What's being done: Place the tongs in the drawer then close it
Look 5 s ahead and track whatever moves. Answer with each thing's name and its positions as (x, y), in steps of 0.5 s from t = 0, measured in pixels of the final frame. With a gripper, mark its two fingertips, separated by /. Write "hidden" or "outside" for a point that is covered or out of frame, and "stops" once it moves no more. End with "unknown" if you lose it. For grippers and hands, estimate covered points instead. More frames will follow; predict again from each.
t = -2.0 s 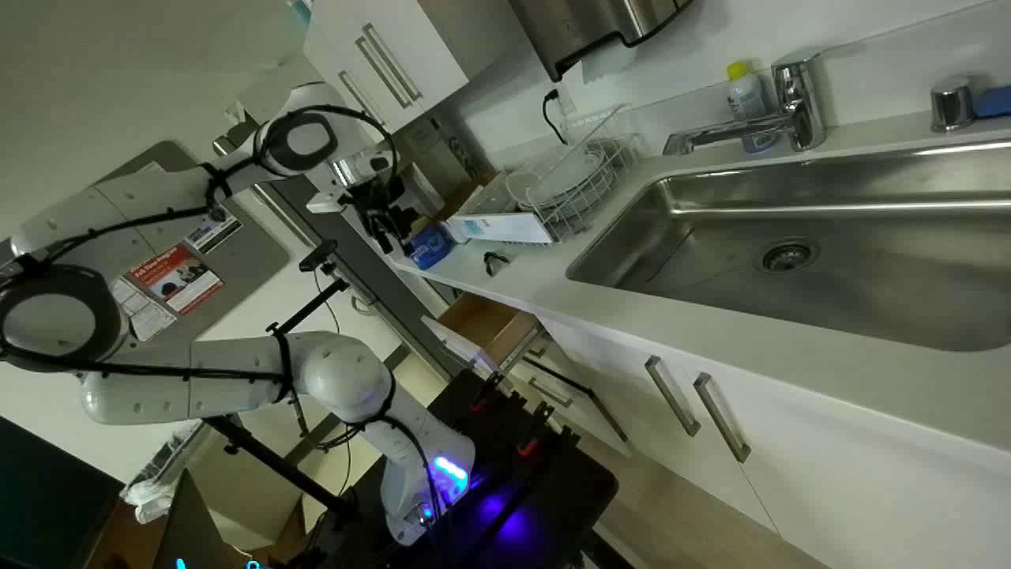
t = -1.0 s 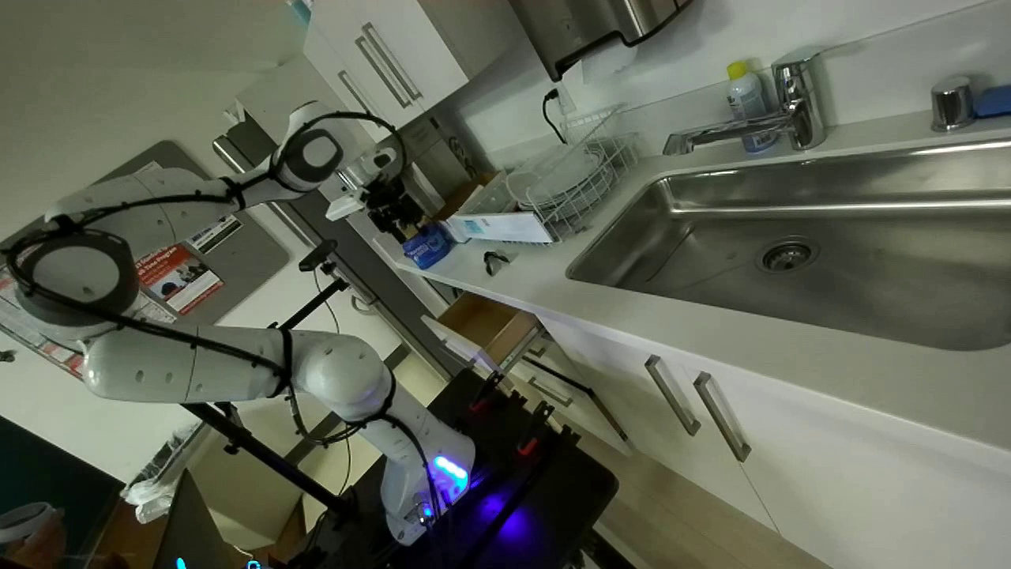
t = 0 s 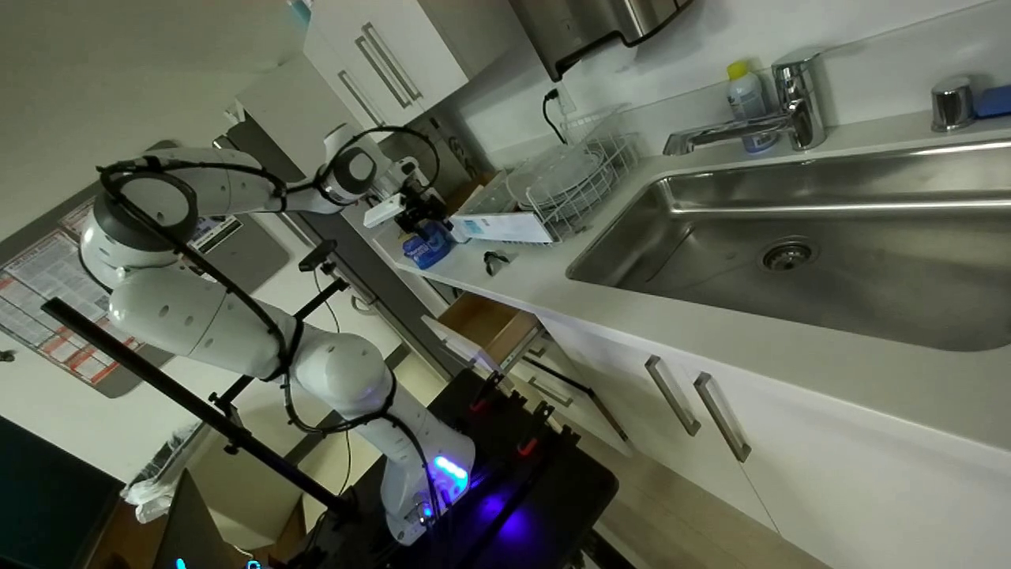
black tongs: (494, 261) (494, 261) (494, 261) (494, 261) (494, 261) (492, 265) (479, 275) (466, 286) (456, 301) (452, 321) (460, 327)
gripper: (451, 228)/(429, 238) (466, 233)/(445, 243) (489, 251)/(468, 261) (496, 260)/(475, 269) (497, 262)/(484, 267) (493, 261)/(490, 262) (472, 275)/(470, 276) (456, 289)/(454, 290) (457, 299)/(454, 300) (457, 322)/(454, 323) (464, 325)/(459, 330)

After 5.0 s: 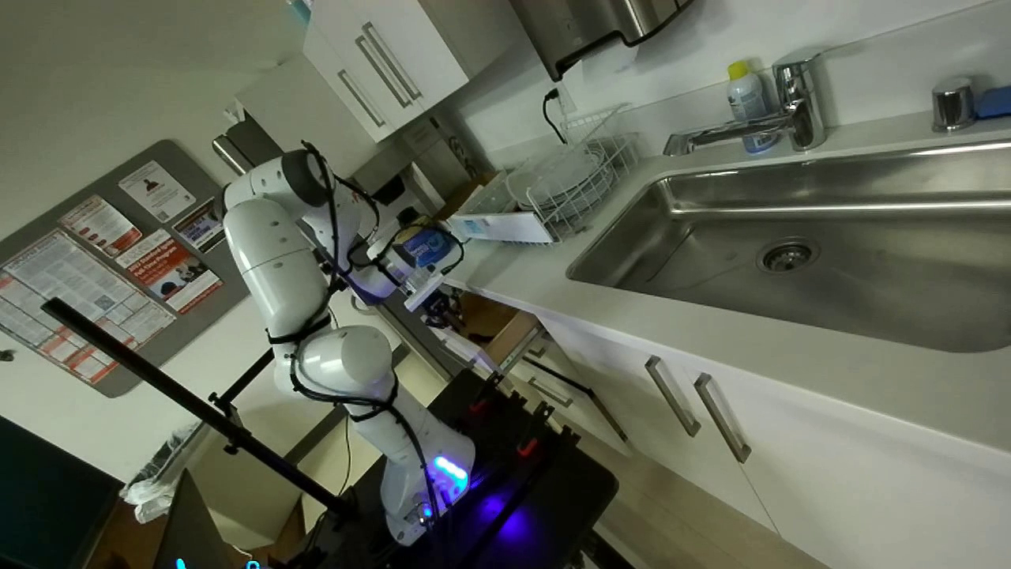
gripper: (464, 325)/(459, 330) (466, 311)/(452, 328) (444, 296)/(428, 319) (425, 298)/(408, 322) (426, 298)/(411, 322) (421, 305)/(413, 332) (421, 315)/(417, 343) (417, 317)/(414, 345) (405, 340)/(405, 365) (413, 347)/(413, 370) (412, 355)/(417, 371)

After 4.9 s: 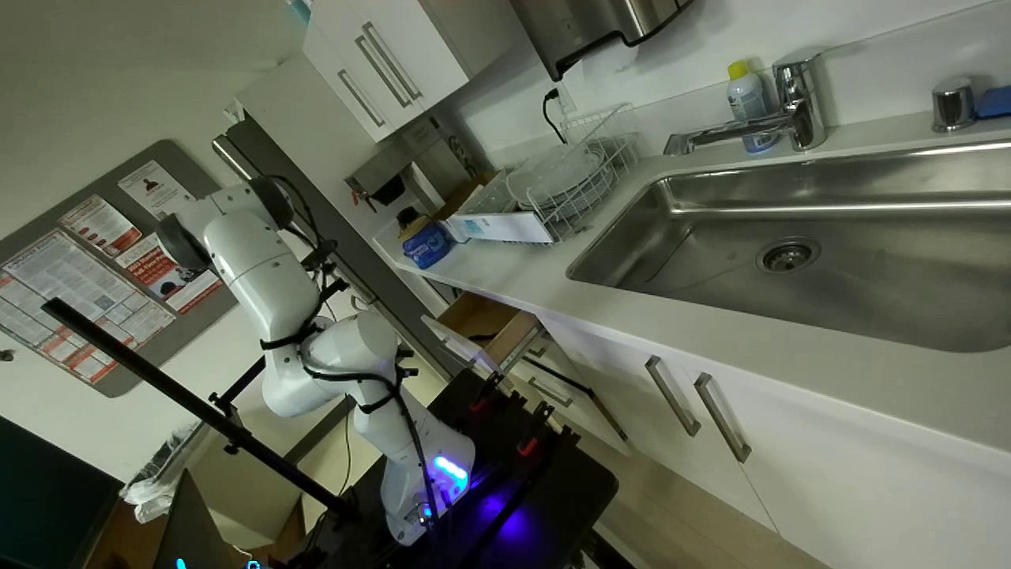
white-fronted wooden drawer: (482, 332) (482, 332) (482, 332) (482, 332) (488, 329) (498, 322) (508, 316) (519, 308) stops
gripper: (412, 355)/(416, 371) (416, 356)/(420, 370) (433, 349)/(437, 356) (439, 341)/(440, 341) (446, 334)/(447, 334) (452, 321)/(452, 321) (463, 308)/(463, 308) (481, 297)/(481, 297) (474, 306)/(475, 306) (444, 311)/(444, 311) (430, 305)/(430, 305)

